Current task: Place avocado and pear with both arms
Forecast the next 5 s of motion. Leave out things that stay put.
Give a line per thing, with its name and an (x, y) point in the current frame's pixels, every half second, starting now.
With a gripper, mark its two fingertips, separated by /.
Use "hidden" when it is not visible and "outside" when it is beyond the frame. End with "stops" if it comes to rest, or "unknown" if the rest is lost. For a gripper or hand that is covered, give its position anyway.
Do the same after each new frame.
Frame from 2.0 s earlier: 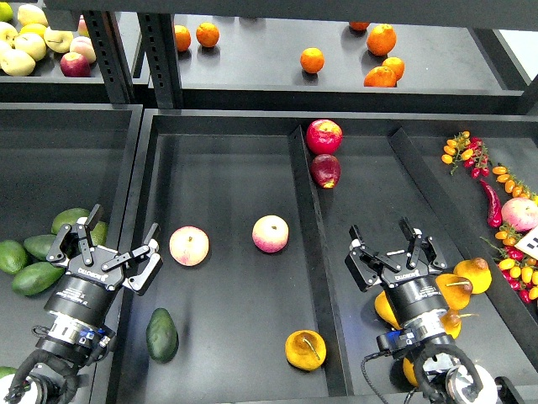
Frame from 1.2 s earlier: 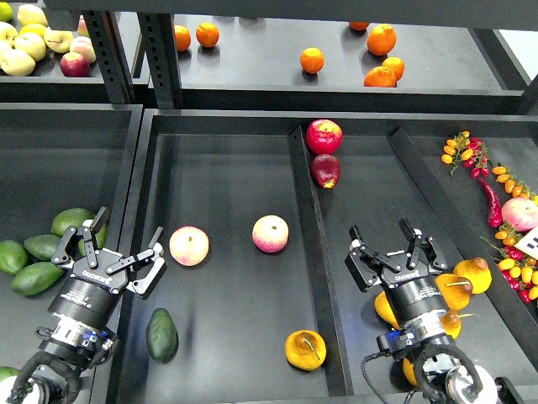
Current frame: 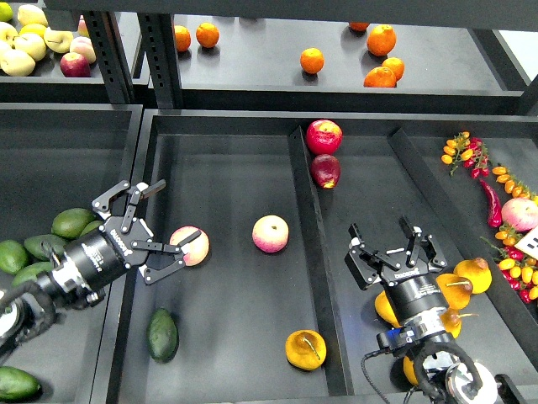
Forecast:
robot's left gripper: (168, 194)/(202, 237) (218, 232)/(213, 285) (224, 276)/(193, 315) (206, 295)/(162, 316) (209, 318)/(160, 325) (187, 332)/(138, 333) (175, 324)/(127, 323) (164, 320)/(116, 319) (162, 321)/(115, 322) (162, 329)/(118, 331) (167, 332)/(124, 335)
robot's right gripper: (399, 226)/(355, 232) (395, 201)/(350, 208) (411, 183)/(365, 188) (408, 163)/(362, 169) (408, 160)/(361, 166) (409, 144)/(362, 150) (410, 127)/(361, 135) stops

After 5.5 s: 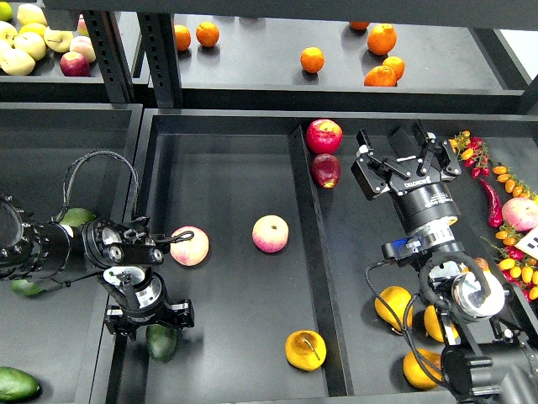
dark green avocado: (162, 335) (166, 336) (175, 328) (193, 289) (177, 246) (99, 251) (55, 271) (39, 323) (36, 345) (41, 345) (45, 345)
robot's left gripper: (169, 331)/(129, 335) (167, 333)/(145, 336) (168, 329)/(159, 331) (196, 274)/(186, 276) (166, 240)/(155, 243) (91, 248)/(79, 253) (44, 287)/(31, 294) (34, 332)/(18, 339) (35, 340)/(8, 352) (40, 334)/(1, 350) (60, 306)/(10, 331)
robot's right gripper: (412, 131)/(363, 138) (411, 131)/(363, 138) (411, 131)/(363, 138) (411, 131)/(363, 138) (407, 123)/(358, 132) (399, 114)/(350, 123) (399, 107)/(349, 117) (399, 107)/(349, 117) (399, 107)/(349, 117) (399, 107)/(349, 117) (389, 112)/(340, 123)

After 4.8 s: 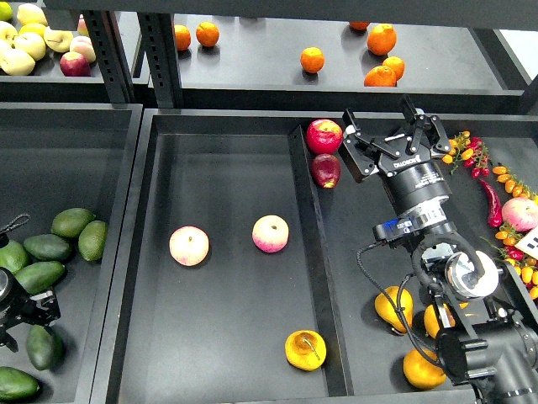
robot's left gripper: (48, 326)/outside (60, 260)/(16, 292) (107, 152)/(97, 201) (96, 156)/(124, 199) (101, 188)/(143, 217) (110, 199)/(153, 223) (105, 201)/(149, 225) (107, 198)/(151, 223) (107, 194)/(152, 219) (108, 194)/(153, 219) (107, 190)/(153, 215)
robot's right gripper: (395, 109)/(345, 119) (383, 118)/(335, 130) (364, 162)/(319, 175) (373, 194)/(333, 220) (373, 244)/(348, 285) (368, 255)/(354, 302) (339, 280)/(339, 330) (323, 303)/(327, 353) (314, 309)/(317, 357) (308, 316)/(311, 363) (306, 321)/(309, 363)

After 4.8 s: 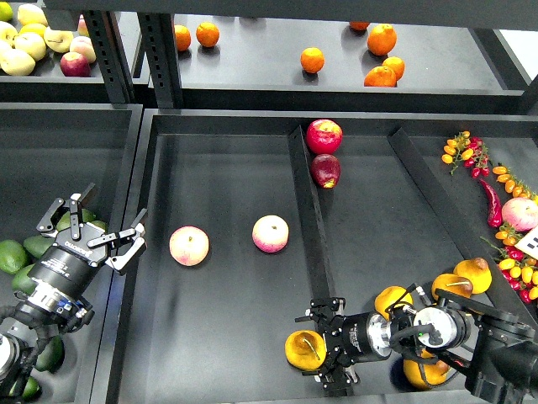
yellow pear: (305, 350) (305, 350) (304, 350) (303, 353) (304, 352) (304, 352) (299, 336) (314, 299) (366, 316) (378, 325) (373, 330)
robot's right gripper: (306, 319)/(310, 364) (303, 324)/(306, 361) (301, 332)/(303, 357) (301, 339)/(301, 349) (301, 331)/(302, 356) (299, 339)/(299, 347) (294, 312)/(293, 321) (323, 284)/(322, 293) (363, 301)/(362, 311) (376, 311)/(375, 322) (369, 317)/(367, 330)

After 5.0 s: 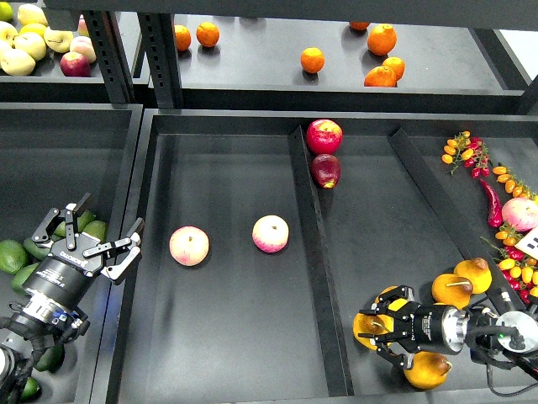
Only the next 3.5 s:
yellow pear: (373, 330) (370, 343) stops
robot's left gripper: (103, 200)/(148, 225) (103, 201)/(149, 225) (103, 200)/(149, 225) (105, 202)/(151, 228) (97, 210)/(142, 233) (78, 231)/(124, 249) (77, 237)/(123, 251) (70, 184)/(122, 205)
robot's right gripper: (369, 316)/(367, 329) (378, 318)/(374, 359) (378, 250)/(360, 290) (374, 149)/(337, 174) (393, 123)/(351, 136) (387, 154)/(345, 172) (346, 209)/(307, 230) (382, 186)/(339, 202)

